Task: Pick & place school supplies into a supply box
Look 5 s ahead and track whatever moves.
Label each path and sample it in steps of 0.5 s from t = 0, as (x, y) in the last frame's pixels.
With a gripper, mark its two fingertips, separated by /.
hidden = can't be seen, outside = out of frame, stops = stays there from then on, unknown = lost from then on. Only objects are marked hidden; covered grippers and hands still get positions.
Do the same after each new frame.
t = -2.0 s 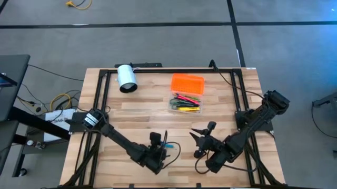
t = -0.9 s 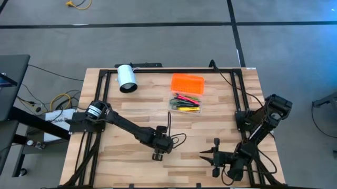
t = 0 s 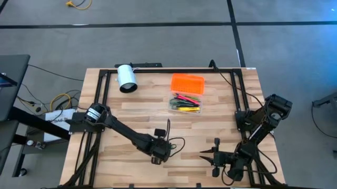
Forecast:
blue marker: hidden (161, 141) (161, 141) (162, 138) (172, 122) (180, 102) (182, 98) (182, 99) (181, 102) (180, 106) (180, 118)
supply box with orange lid: (186, 94) (186, 94) (186, 94) (186, 94) (186, 94) (186, 94) (186, 94) (186, 94) (186, 95) (186, 97) (184, 108)
robot's left gripper: (164, 143)/(164, 144) (163, 140)/(163, 141) (163, 140)/(163, 141) (165, 136)/(165, 138) (174, 120)/(174, 121) (186, 102)/(186, 103) (186, 96)/(187, 98) (184, 95)/(185, 101) (180, 99)/(180, 105) (177, 104)/(177, 109) (175, 115)/(175, 121)
robot's right gripper: (200, 156)/(200, 153) (199, 156)/(200, 152) (197, 153)/(198, 149) (197, 153)/(198, 149) (196, 153)/(196, 150) (195, 151)/(196, 148) (195, 150)/(196, 147) (195, 150)/(196, 147) (197, 148)/(198, 145) (201, 150)/(202, 147) (203, 148)/(205, 144)

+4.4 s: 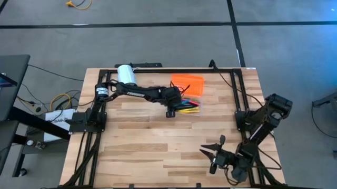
blue marker: (180, 103) (180, 116) (180, 128) (179, 132) (178, 131) (177, 131) (177, 131) (177, 132) (178, 135) (177, 139) (177, 142)
supply box with orange lid: (186, 95) (184, 106) (182, 117) (182, 122) (183, 122) (183, 122) (183, 122) (182, 122) (180, 124) (175, 128) (169, 133)
robot's left gripper: (177, 103)/(177, 108) (176, 112)/(175, 118) (174, 128)/(173, 133) (174, 132)/(172, 138) (180, 126)/(179, 132) (181, 116)/(180, 122) (176, 109)/(176, 115) (171, 113)/(171, 119) (169, 120)/(169, 126) (167, 129)/(166, 134) (165, 138)/(163, 144)
robot's right gripper: (200, 149)/(201, 146) (203, 148)/(205, 145) (202, 145)/(203, 142) (199, 145)/(201, 142) (191, 151)/(192, 147) (190, 155)/(190, 152) (191, 154)/(191, 150) (194, 149)/(194, 146) (195, 146)/(196, 143) (194, 143)/(195, 140) (192, 137)/(193, 135)

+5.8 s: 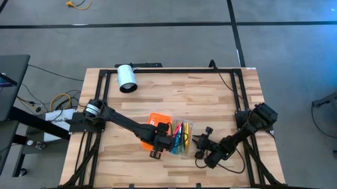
robot's left gripper: (165, 140)/(164, 146) (151, 125)/(150, 131) (138, 122)/(138, 128) (139, 125)/(139, 130) (144, 127)/(144, 132) (146, 129)/(146, 134) (146, 130)/(146, 135) (147, 130)/(146, 135) (148, 130)/(147, 136) (149, 129)/(148, 135) (152, 128)/(151, 134)

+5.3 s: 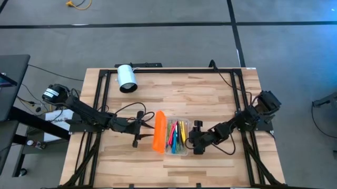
robot's left gripper: (155, 129)/(154, 134) (156, 127)/(155, 133) (157, 122)/(156, 128) (165, 123)/(165, 130) (168, 123)/(167, 130) (148, 96)/(152, 103) (134, 99)/(136, 107) (123, 98)/(123, 107) (116, 109)/(114, 118) (116, 100)/(116, 109) (115, 104)/(114, 113)
robot's right gripper: (189, 138)/(189, 132) (185, 134)/(185, 127) (183, 132)/(183, 126) (182, 132)/(182, 126) (190, 132)/(190, 126) (195, 128)/(195, 121) (202, 122)/(203, 114) (204, 122)/(202, 114) (205, 119)/(203, 110) (208, 115)/(206, 107) (211, 112)/(209, 104)

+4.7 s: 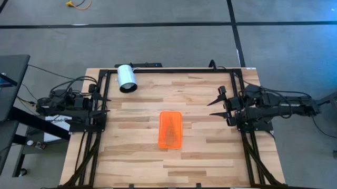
robot's left gripper: (112, 101)/(111, 110) (119, 107)/(117, 116) (126, 106)/(125, 114) (130, 103)/(129, 111) (131, 105)/(130, 112) (131, 105)/(131, 112) (131, 105)/(131, 112) (132, 109)/(131, 117) (132, 106)/(132, 114) stops

